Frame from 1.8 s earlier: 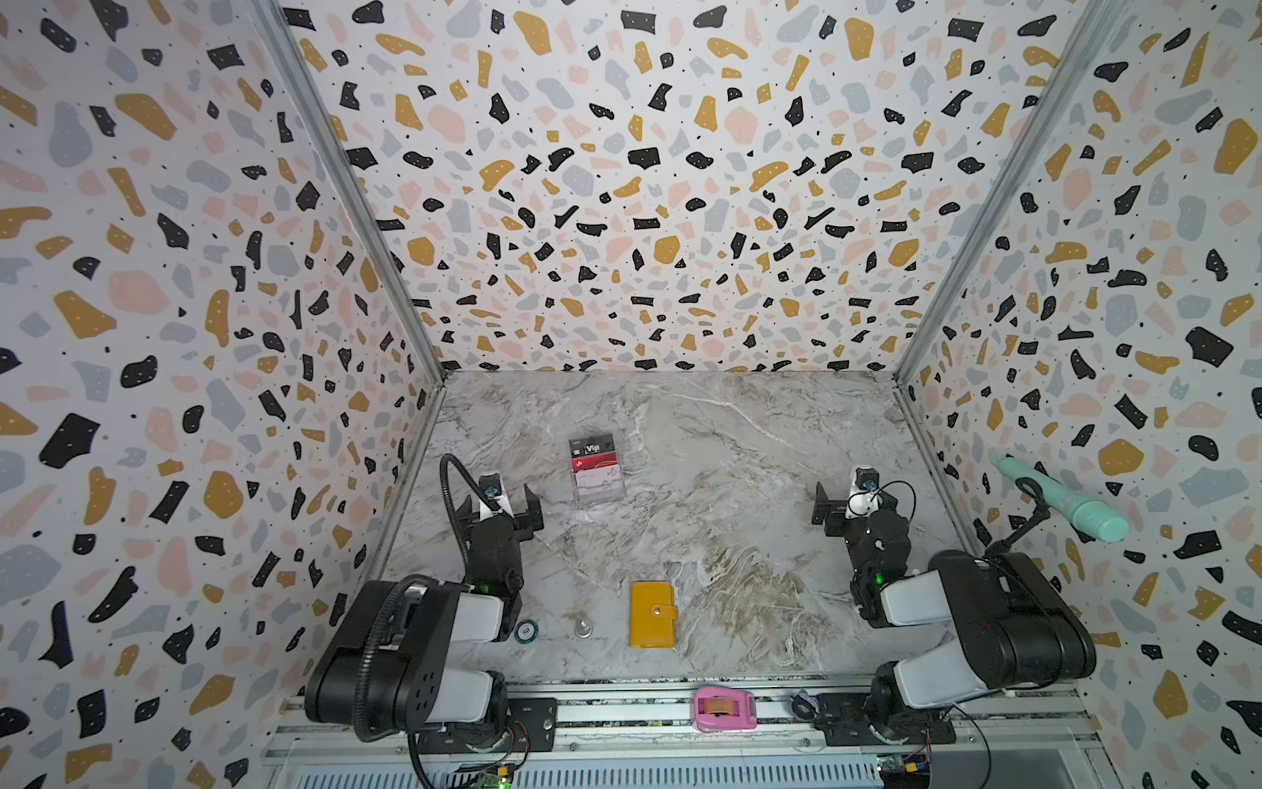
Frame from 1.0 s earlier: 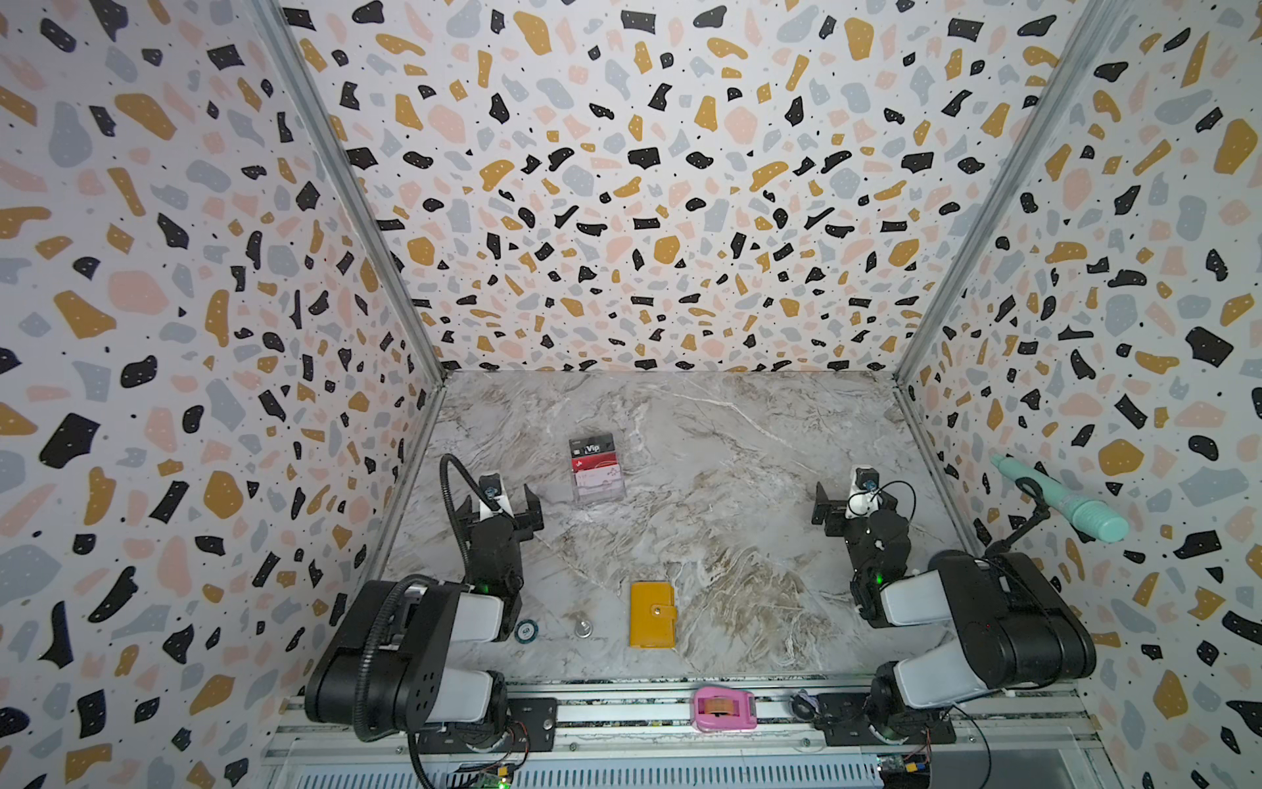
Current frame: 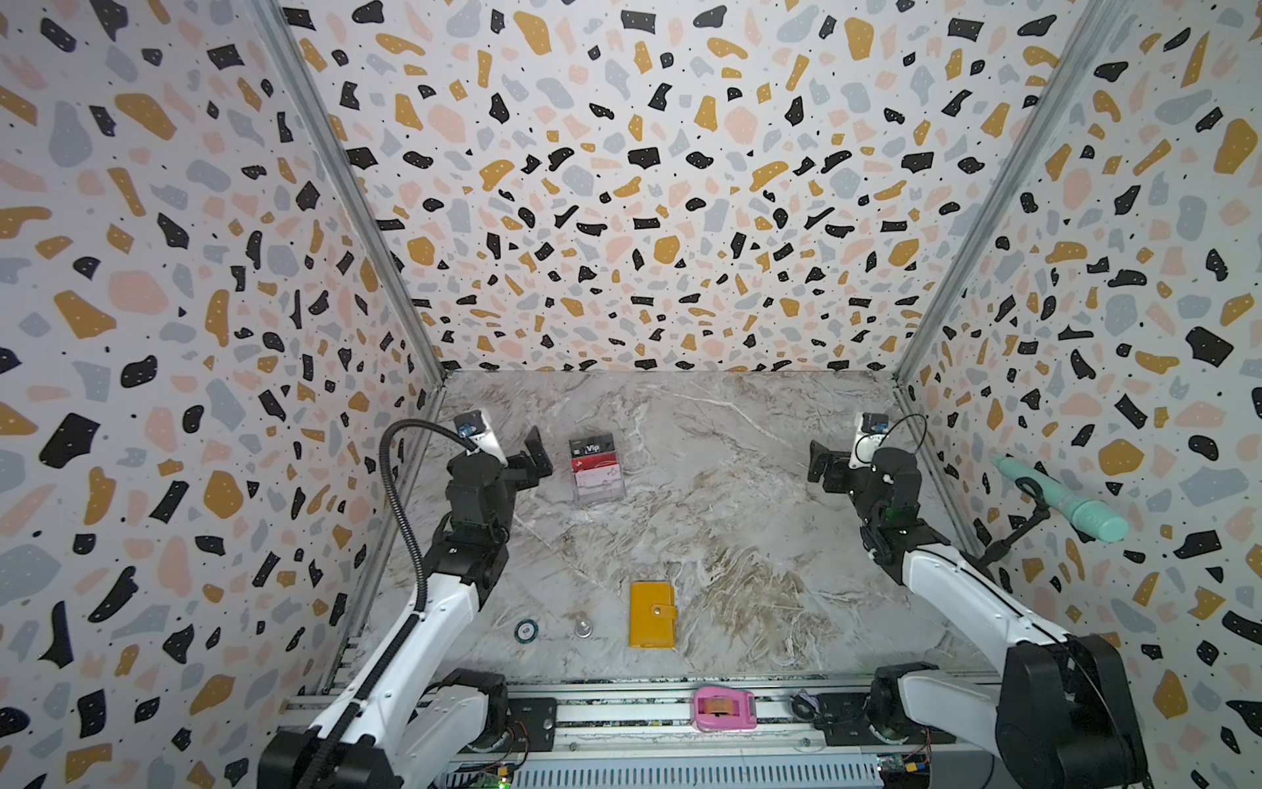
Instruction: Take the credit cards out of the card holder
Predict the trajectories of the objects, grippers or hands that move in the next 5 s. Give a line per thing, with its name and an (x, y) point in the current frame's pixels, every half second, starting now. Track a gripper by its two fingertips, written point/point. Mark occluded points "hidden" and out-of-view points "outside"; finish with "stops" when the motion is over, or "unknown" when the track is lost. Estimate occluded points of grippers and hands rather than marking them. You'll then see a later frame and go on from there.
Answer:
yellow card holder: (653, 613) (653, 613) (653, 613) (653, 613) (653, 613) (653, 613) (656, 613) (661, 608) (666, 590) (669, 558) (661, 554)
robot's left gripper: (488, 443)/(540, 431) (592, 518)/(630, 520) (618, 588)/(645, 587) (621, 598)/(642, 596) (627, 613)/(646, 612) (637, 620)/(654, 619) (646, 623)/(660, 621) (658, 612)/(663, 612) (657, 595)/(662, 594) (663, 562)/(667, 562) (656, 561)/(660, 561)
robot's right gripper: (811, 443)/(859, 446) (751, 503)/(786, 498) (723, 567)/(746, 560) (700, 597)/(717, 592) (681, 615)/(695, 612) (671, 621)/(680, 619) (672, 620)/(676, 620) (673, 621)/(676, 621) (677, 583)/(689, 580) (662, 543)/(678, 540) (657, 546)/(671, 544)

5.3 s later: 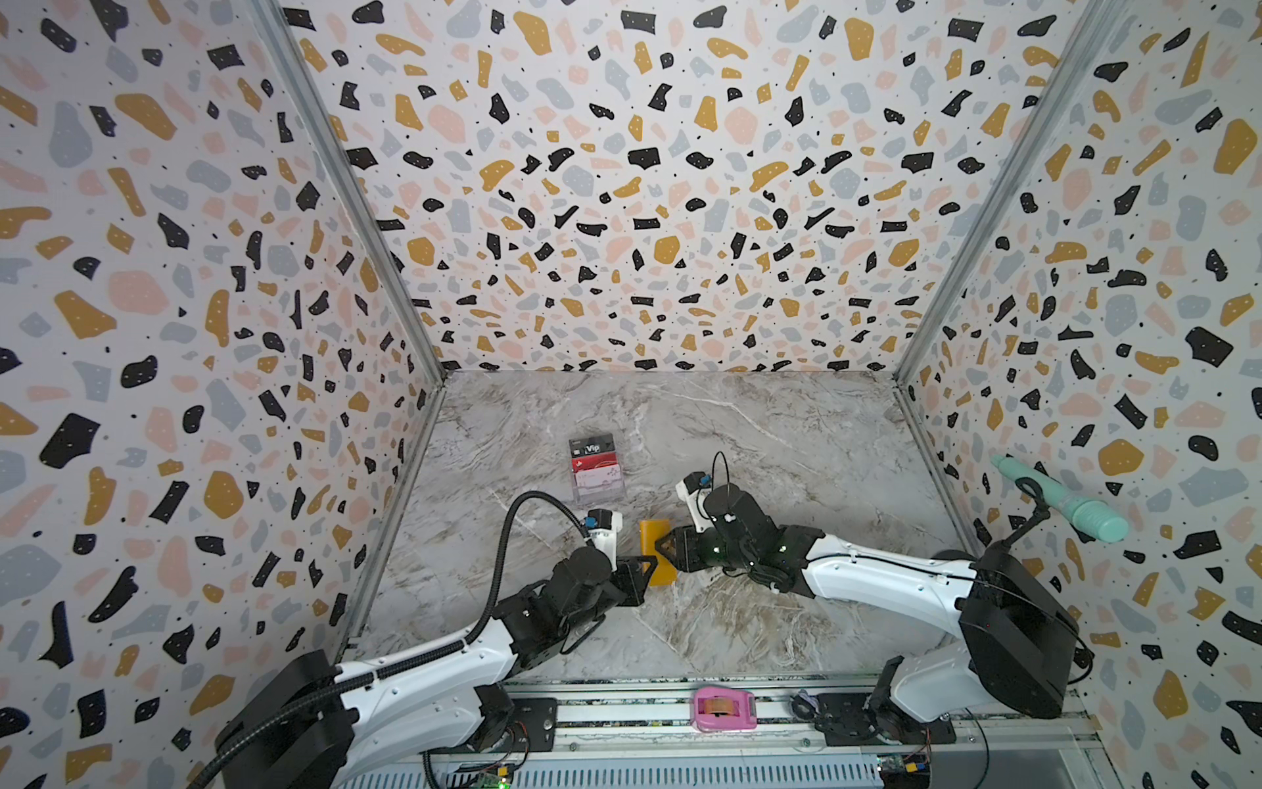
yellow card holder: (657, 552) (649, 552) (647, 547) (650, 534) (656, 505) (663, 481) (665, 477) stops
robot's left gripper: (652, 559)/(657, 559) (644, 559)/(648, 559) (639, 555)/(643, 555) (640, 542)/(644, 541) (645, 508)/(648, 508) (650, 490)/(653, 490) stops
robot's right gripper: (654, 545)/(667, 543) (651, 550)/(660, 549) (656, 548)/(658, 548) (671, 533)/(674, 533) (682, 512)/(699, 510) (687, 512)/(699, 507) (702, 501)/(705, 496) stops

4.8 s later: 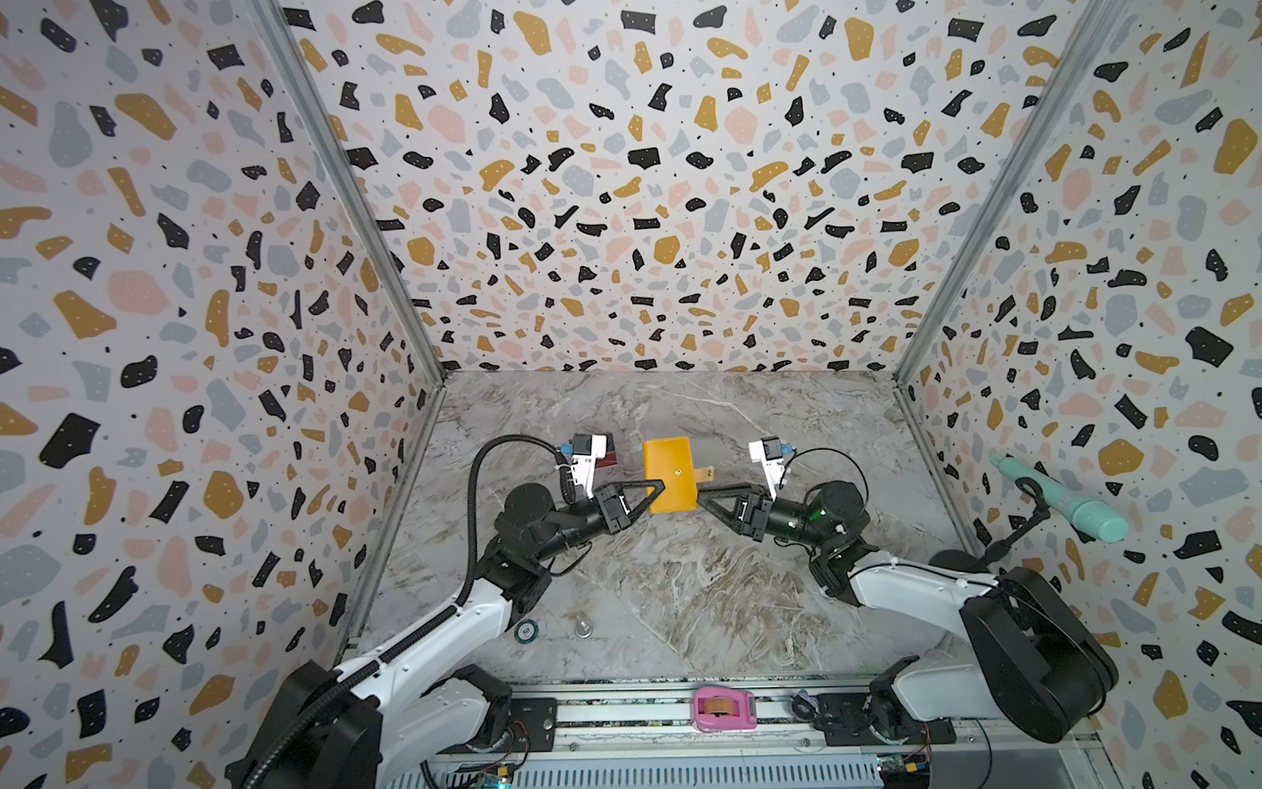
yellow card holder: (670, 475) (672, 475) (677, 481) (681, 485) (682, 485) (681, 488) (680, 492) (680, 497) (679, 513) (676, 526) (673, 534)
robot's left gripper: (659, 489)/(661, 488) (661, 490)/(663, 490) (666, 496)/(668, 496) (669, 499)/(670, 499) (669, 497)/(670, 497) (660, 499)/(671, 500) (655, 510)/(678, 515) (661, 511)/(683, 514) (661, 532)/(665, 532) (659, 550)/(660, 551) (659, 556)/(660, 556)
robot's right gripper: (700, 497)/(700, 493) (700, 497)/(700, 493) (703, 492)/(704, 489) (694, 500)/(693, 496) (694, 496)/(694, 495) (697, 499)/(697, 498) (699, 502)/(700, 502) (696, 503)/(696, 503) (701, 515)/(702, 515) (698, 531)/(699, 531) (695, 536)/(695, 536)

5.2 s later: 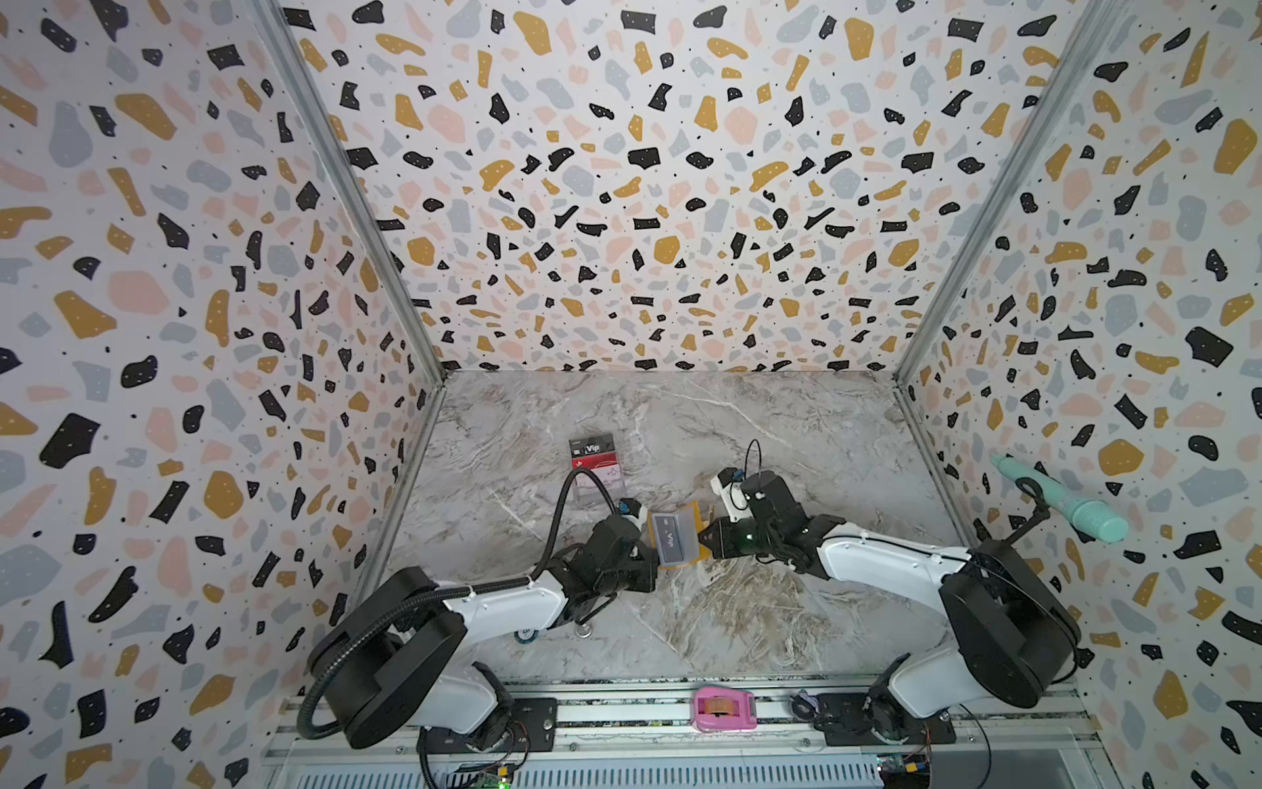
robot's left gripper: (657, 557)/(658, 557) (646, 563)/(647, 563) (623, 552)/(641, 552) (623, 548)/(640, 548) (620, 546)/(640, 545) (618, 550)/(638, 549) (618, 554)/(632, 554) (629, 548)/(637, 549) stops
robot's right gripper: (698, 537)/(699, 537) (706, 540)/(710, 540) (713, 544)/(719, 544) (688, 518)/(704, 512) (688, 526)/(704, 522) (692, 546)/(702, 544) (683, 529)/(698, 525) (661, 531)/(672, 531) (657, 540)/(667, 540) (654, 545)/(662, 546) (655, 548)/(661, 550)

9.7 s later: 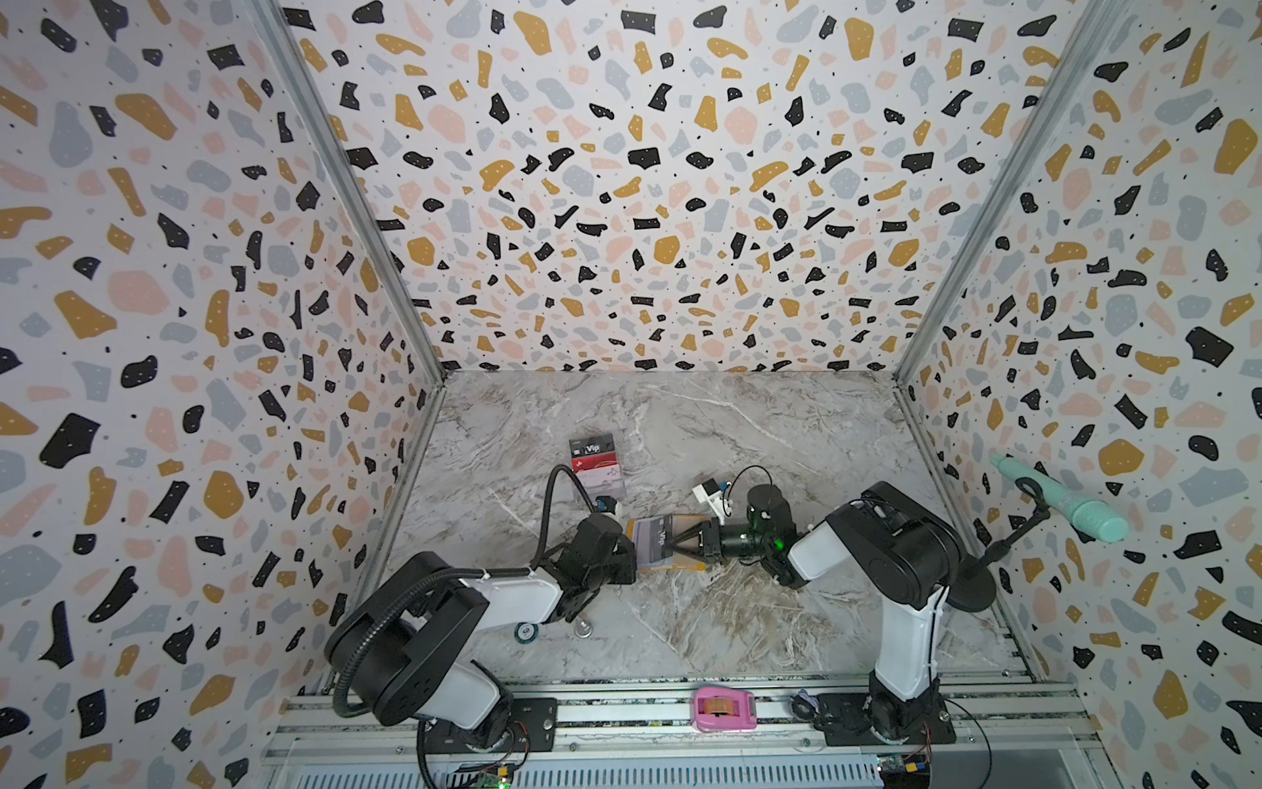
black credit card: (663, 537) (661, 535) (668, 533) (677, 521) (682, 520) (683, 528) (675, 546) (674, 558) (676, 549) (678, 540) (670, 509)
robot's left gripper: (632, 552)/(634, 552) (631, 553)/(633, 553) (626, 561)/(628, 561) (611, 563)/(631, 562) (603, 531)/(640, 536) (634, 535)/(659, 554) (652, 547)/(664, 562) (659, 554)/(664, 561) (664, 553)/(665, 554) (663, 530)/(663, 530) (652, 504)/(652, 504)
robot's right gripper: (669, 543)/(670, 545) (672, 543)/(672, 543) (683, 540)/(683, 540) (691, 525)/(691, 525) (700, 528)/(700, 528) (700, 540)/(700, 540) (694, 557)/(694, 557) (691, 564)/(691, 564) (690, 565)/(690, 564) (702, 564)/(700, 541) (703, 540)/(701, 520)

